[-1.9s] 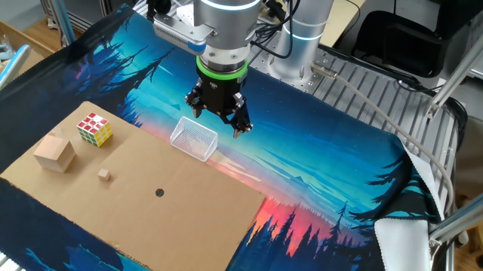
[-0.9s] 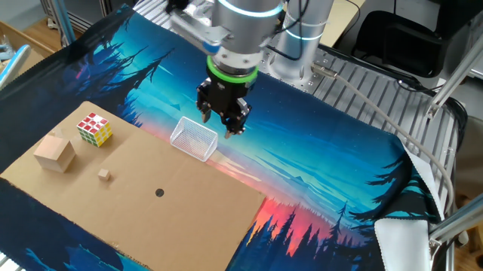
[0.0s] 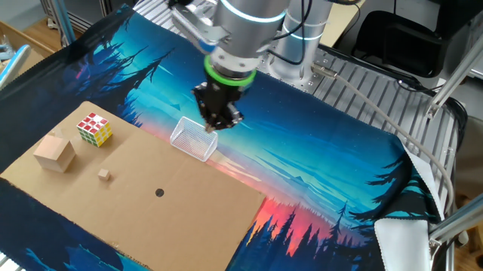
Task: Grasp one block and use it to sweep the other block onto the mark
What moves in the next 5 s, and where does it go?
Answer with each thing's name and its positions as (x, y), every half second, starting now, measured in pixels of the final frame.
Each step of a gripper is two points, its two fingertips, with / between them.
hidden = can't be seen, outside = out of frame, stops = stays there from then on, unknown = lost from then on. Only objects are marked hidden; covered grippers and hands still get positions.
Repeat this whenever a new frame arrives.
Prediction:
gripper: (210, 129)/(210, 129) (191, 131)/(191, 131) (167, 133)/(167, 133) (142, 129)/(142, 129) (140, 123)/(140, 123) (137, 127)/(137, 127) (137, 127)/(137, 127) (139, 126)/(139, 126) (138, 126)/(138, 126) (112, 135)/(112, 135) (76, 132)/(76, 132)

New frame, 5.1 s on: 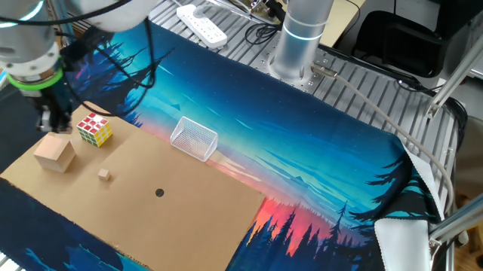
gripper: (64, 130)/(64, 130) (45, 140)/(48, 132) (35, 151)/(43, 137) (32, 161)/(42, 145) (33, 162)/(46, 142) (36, 165)/(49, 144) (39, 166)/(55, 139) (48, 161)/(64, 135) (45, 164)/(61, 138) (48, 163)/(61, 141) (50, 161)/(61, 142)

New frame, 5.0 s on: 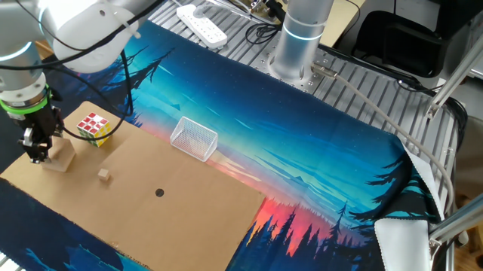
large wooden block: (55, 154) (55, 154) (58, 157) (61, 160) (72, 162) (80, 163) (88, 163) (92, 166) (104, 165) (113, 167) (124, 167)
small wooden block: (104, 175) (104, 175) (104, 175) (104, 175) (104, 175) (104, 175) (104, 175) (109, 177) (120, 179) (129, 180) (139, 182)
gripper: (50, 161)/(61, 142) (50, 162)/(60, 143) (52, 165)/(63, 146) (55, 169)/(66, 149) (72, 170)/(82, 150) (75, 172)/(85, 152) (83, 171)/(93, 151) (89, 173)/(99, 153) (101, 172)/(111, 152) (110, 173)/(120, 153) (121, 174)/(131, 154)

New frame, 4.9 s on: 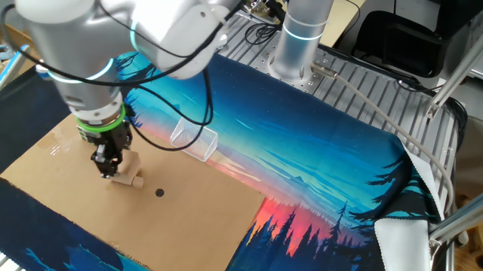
large wooden block: (123, 167) (126, 169) (129, 171) (136, 172) (140, 172) (140, 173) (141, 175) (143, 176) stops
small wooden block: (138, 182) (141, 183) (143, 184) (149, 185) (152, 186) (153, 186) (154, 186) (157, 187) stops
gripper: (117, 173)/(127, 153) (123, 175)/(133, 155) (123, 176)/(135, 157) (127, 176)/(140, 158) (133, 178)/(146, 159) (133, 178)/(146, 160) (132, 179)/(147, 161) (134, 180)/(149, 163) stops

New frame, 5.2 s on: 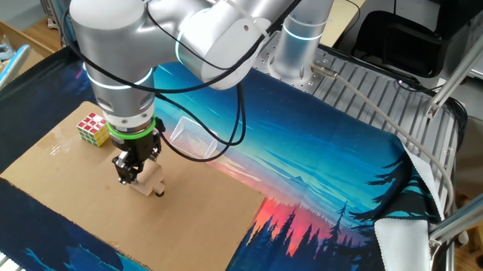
large wooden block: (144, 177) (145, 177) (145, 178) (145, 175) (145, 175) (145, 174) (141, 172) (133, 167) (138, 156) (154, 150) (166, 149)
gripper: (136, 180)/(152, 164) (137, 180)/(152, 163) (136, 181)/(151, 164) (137, 179)/(151, 161) (136, 180)/(149, 161) (138, 181)/(149, 161) (132, 178)/(143, 159) (126, 173)/(137, 154) (134, 161)/(144, 142) (150, 155)/(161, 137) (160, 153)/(172, 135)

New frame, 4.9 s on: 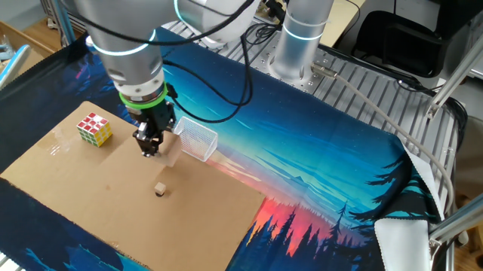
large wooden block: (165, 148) (170, 151) (172, 158) (173, 162) (174, 163) (174, 165) (173, 167) (173, 169) (172, 171) (171, 174) (171, 175)
gripper: (160, 153)/(171, 135) (164, 157)/(176, 140) (166, 164)/(178, 147) (166, 168)/(178, 151) (167, 168)/(179, 151) (167, 170)/(179, 152) (166, 172)/(178, 155) (165, 174)/(178, 157) (165, 176)/(177, 159) stops

